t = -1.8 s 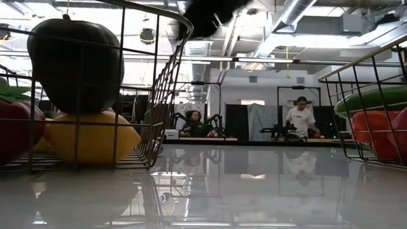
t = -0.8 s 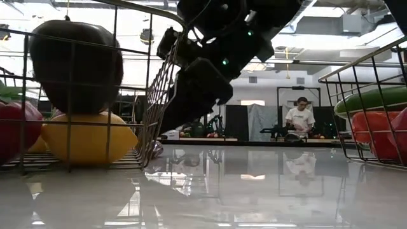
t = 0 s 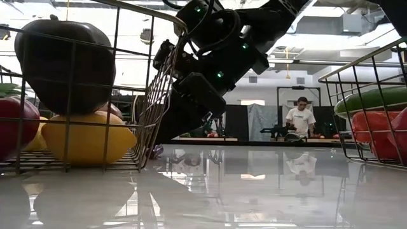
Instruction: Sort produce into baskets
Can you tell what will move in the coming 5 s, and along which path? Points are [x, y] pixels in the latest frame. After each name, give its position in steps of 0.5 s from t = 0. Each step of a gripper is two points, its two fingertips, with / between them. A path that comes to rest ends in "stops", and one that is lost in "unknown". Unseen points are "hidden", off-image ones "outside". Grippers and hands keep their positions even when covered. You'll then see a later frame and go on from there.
small purple eggplant: [149, 150] [153, 150] [174, 149] [189, 149] [189, 149] [188, 150] [184, 150] [201, 142] [270, 84] [345, 40] hidden
wire basket: [77, 92] [77, 92] [89, 93] [98, 95] stops
dark bell pepper: [65, 66] [62, 67] [76, 75] [80, 85] [78, 87] stops
yellow lemon: [88, 138] [88, 138] [118, 137] [136, 136] stops
red fruit with green leaves: [11, 127] [11, 127] [23, 128] stops
small yellow fruit: [47, 135] [48, 135] [73, 136] [87, 137] stops
red apple: [101, 125] [114, 124] [126, 124] stops
robot's right gripper: [151, 150]/[151, 145] [151, 145]/[152, 142] [166, 149]/[166, 148] [171, 125]/[171, 124] [195, 127]/[192, 126] [195, 143]/[191, 141] [194, 159]/[192, 156] [203, 154]/[202, 153] [270, 94]/[266, 96] [344, 30]/[337, 36] outside/[398, 84]

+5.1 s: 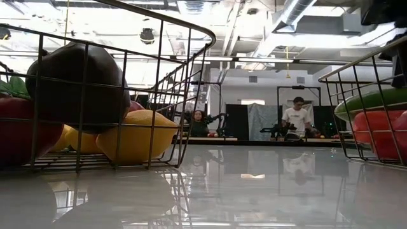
robot's left gripper: outside outside [88, 15]/[86, 7] [87, 30]/[87, 28] [88, 7]/[88, 7] [100, 20]/[100, 20] [108, 30]/[108, 30] [107, 43]/[107, 43] [109, 53]/[109, 53] [108, 69]/[108, 69] [108, 70]/[108, 70]
robot's right gripper: outside/[398, 86] [358, 44]/[347, 60] [351, 20]/[332, 42] [339, 36]/[323, 54] [336, 19]/[321, 37] [329, 15]/[318, 31] [321, 26]/[313, 41] [313, 60]/[309, 70] [312, 67]/[309, 75] stops

